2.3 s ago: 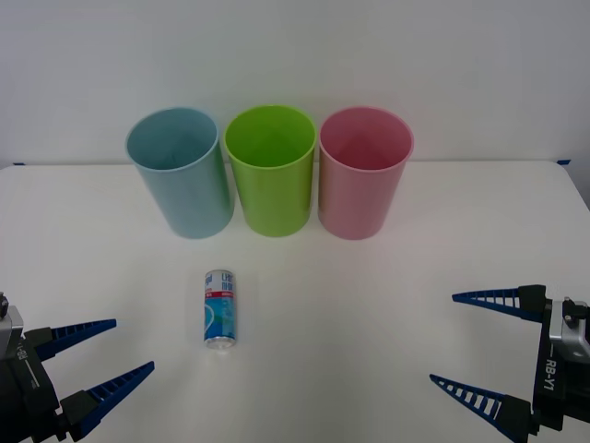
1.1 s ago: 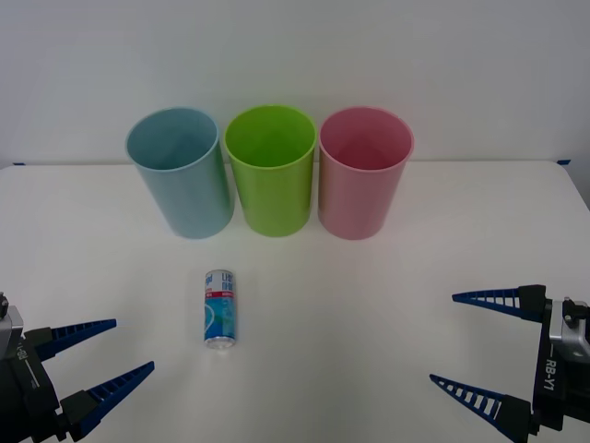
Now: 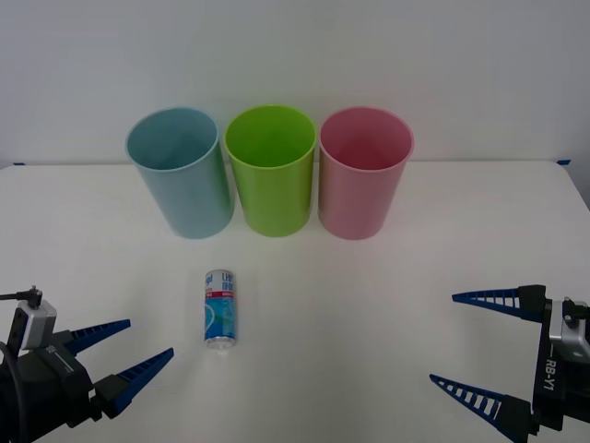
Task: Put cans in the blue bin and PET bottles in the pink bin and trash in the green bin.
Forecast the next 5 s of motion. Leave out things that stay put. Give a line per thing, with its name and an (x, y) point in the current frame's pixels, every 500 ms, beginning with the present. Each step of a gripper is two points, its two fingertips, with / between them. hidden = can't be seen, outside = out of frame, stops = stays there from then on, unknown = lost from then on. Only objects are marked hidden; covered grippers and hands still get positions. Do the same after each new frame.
robot's left gripper: (168, 356)/(129, 326) (179, 332)/(134, 322) (177, 331)/(130, 334) (162, 353)/(108, 364) (185, 325)/(132, 331) (208, 299)/(156, 307) (221, 301)/(169, 304) (222, 305)/(170, 309) (238, 302)/(187, 307) (243, 299)/(193, 307) (250, 301)/(200, 307)

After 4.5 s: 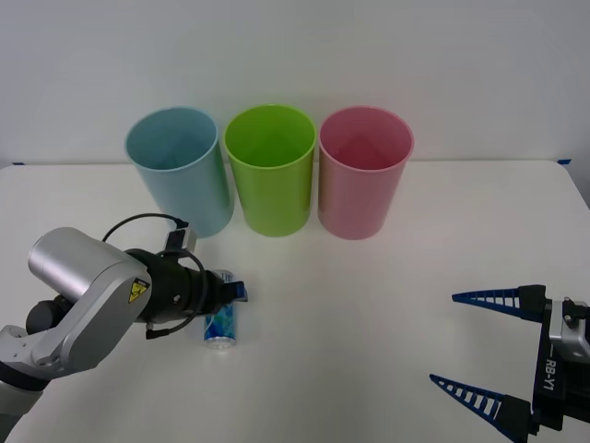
blue and white soda can: (219, 308) (219, 308) (219, 308) (218, 308) (218, 308) (218, 298) (200, 303) (206, 306) (201, 300) (189, 265) (174, 201)
robot's left gripper: (244, 299)/(194, 307) (250, 301)/(200, 308) (248, 303)/(198, 309) (250, 304)/(201, 310) (237, 304)/(214, 307) (227, 293)/(223, 293) (211, 298)/(207, 298) (220, 301)/(216, 299) (215, 297)/(212, 294) (213, 270)/(210, 267) (183, 213)/(180, 210)

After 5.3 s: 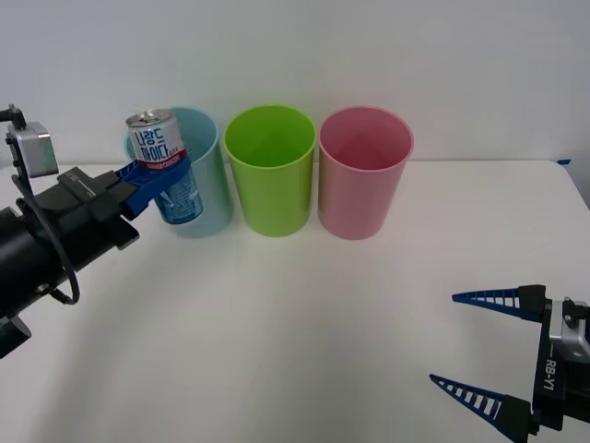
blue and white soda can: (166, 167) (160, 108) (154, 80) (153, 83) hidden hidden hidden hidden hidden hidden hidden
robot's left gripper: (181, 158)/(178, 156) (173, 97)/(169, 96) (165, 70)/(161, 69) (163, 77)/(159, 76) (165, 82)/(161, 81) (168, 86)/(159, 83) (186, 87)/(141, 75) (188, 86)/(140, 73) (193, 80)/(147, 68) (185, 79)/(143, 65) (158, 117)/(118, 94)

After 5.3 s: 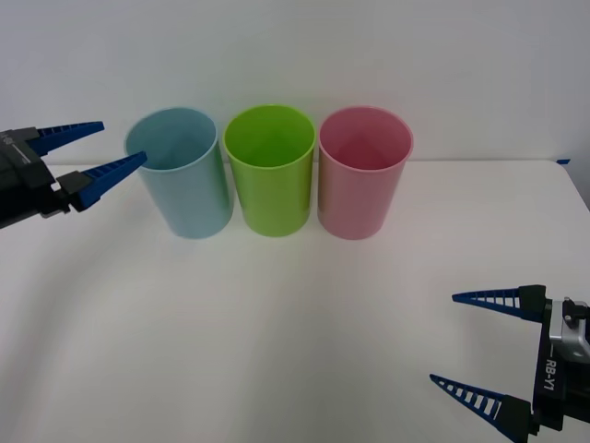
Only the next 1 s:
robot's left gripper: (139, 161)/(100, 131) (117, 257)/(82, 222) (120, 321)/(83, 285)

